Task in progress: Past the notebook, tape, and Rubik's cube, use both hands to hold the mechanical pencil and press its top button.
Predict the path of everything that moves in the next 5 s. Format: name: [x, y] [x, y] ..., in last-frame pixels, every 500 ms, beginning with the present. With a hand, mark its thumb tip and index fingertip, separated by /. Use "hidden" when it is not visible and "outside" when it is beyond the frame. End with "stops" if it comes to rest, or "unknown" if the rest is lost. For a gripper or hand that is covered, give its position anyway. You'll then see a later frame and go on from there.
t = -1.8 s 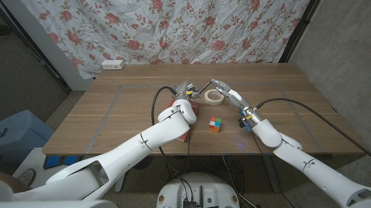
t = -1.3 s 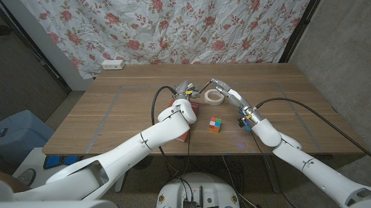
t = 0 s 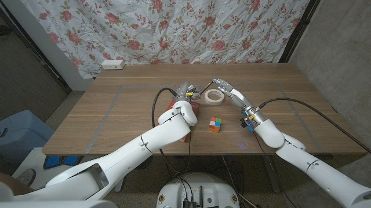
dark mechanical pencil: [202, 92] [202, 92] [202, 92] [202, 92] [201, 93] [201, 93] [201, 92] [201, 92] [201, 92] [198, 92] [194, 91]
left robot hand: [199, 96]/[199, 92] [199, 96]/[199, 92] [199, 96]/[199, 92] [199, 96]/[199, 92] [199, 96]/[199, 92] [199, 96]/[199, 92] [199, 96]/[199, 92] [199, 96]/[199, 92] [198, 96]/[198, 92] [195, 96]/[195, 92] [191, 95]/[191, 91]

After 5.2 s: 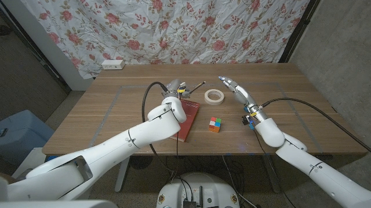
dark mechanical pencil: [192, 91] [186, 89] [181, 91] [177, 92] [173, 93] [169, 94] [168, 96] [169, 99] [170, 102] [171, 104] [172, 106]
left robot hand: [190, 95]/[190, 91] [183, 93]/[183, 89] [177, 94]/[178, 90] [173, 94]/[174, 90] [169, 95]/[170, 91] [165, 96]/[167, 92] [163, 97]/[166, 94] [165, 100]/[168, 96] [167, 103]/[170, 99] [167, 105]/[171, 101] [168, 106]/[172, 102]
right robot hand: [223, 83]/[219, 77] [228, 83]/[223, 75] [231, 83]/[229, 73] [234, 84]/[234, 72] [236, 85]/[238, 72] [238, 85]/[241, 73] [239, 87]/[244, 75] [240, 90]/[246, 78] [240, 91]/[246, 80] stops

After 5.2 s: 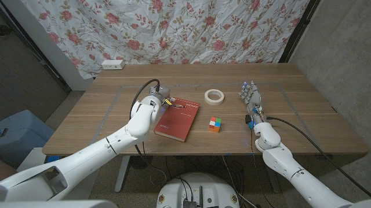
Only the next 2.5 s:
left robot hand: [168, 106]/[172, 103] [168, 106]/[173, 102] [168, 106]/[173, 101] [166, 106]/[170, 98] [163, 103]/[164, 95] [166, 100]/[164, 91]

